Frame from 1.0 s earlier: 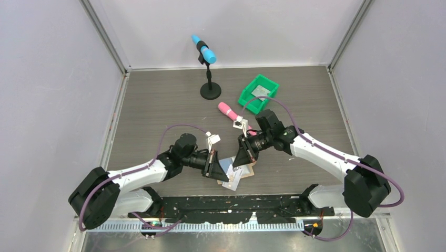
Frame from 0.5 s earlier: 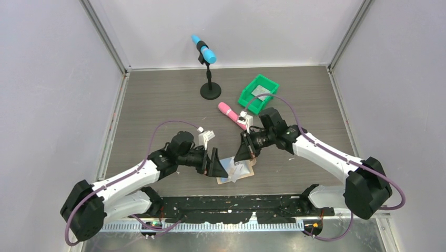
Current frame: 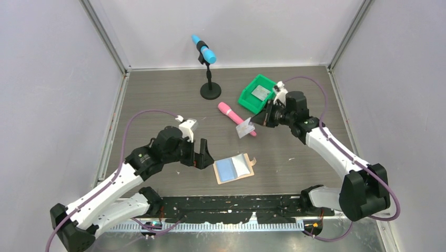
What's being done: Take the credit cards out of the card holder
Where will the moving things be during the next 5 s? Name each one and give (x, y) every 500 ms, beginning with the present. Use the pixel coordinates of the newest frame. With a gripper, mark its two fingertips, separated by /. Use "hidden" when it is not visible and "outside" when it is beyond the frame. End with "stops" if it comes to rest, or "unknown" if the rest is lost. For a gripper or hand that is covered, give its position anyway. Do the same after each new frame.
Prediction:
silver credit card: (245, 128) (257, 95) (259, 93) (261, 92) (262, 92) (261, 93) (261, 93) (261, 93) (261, 93) hidden hidden
robot's left gripper: (196, 155)/(213, 160) (178, 152)/(198, 157) (173, 151)/(194, 157) stops
robot's right gripper: (251, 120)/(252, 121) (267, 87)/(267, 87) (272, 85)/(272, 85) (271, 87)/(271, 88) (270, 83)/(272, 86) (269, 75)/(271, 77) (258, 85)/(259, 85) (254, 86)/(255, 86) (256, 88)/(256, 88) (255, 91)/(255, 91) (255, 93)/(255, 93)

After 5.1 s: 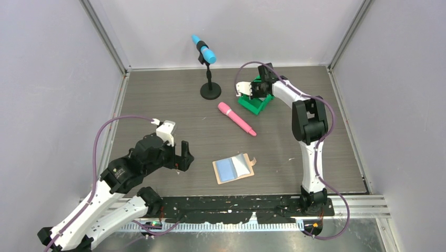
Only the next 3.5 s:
robot's left gripper: (173, 151)/(194, 157) (174, 151)/(194, 157) (174, 151)/(194, 157) (174, 151)/(194, 157) (173, 151)/(194, 157) (170, 149)/(190, 154) (167, 148)/(188, 152) (166, 146)/(186, 148)
robot's right gripper: (254, 93)/(254, 93) (252, 97)/(252, 97) (255, 95)/(255, 95) (255, 94)/(255, 94) (256, 94)/(256, 93) (245, 88)/(245, 88) (230, 104)/(244, 93) (243, 127)/(262, 123)

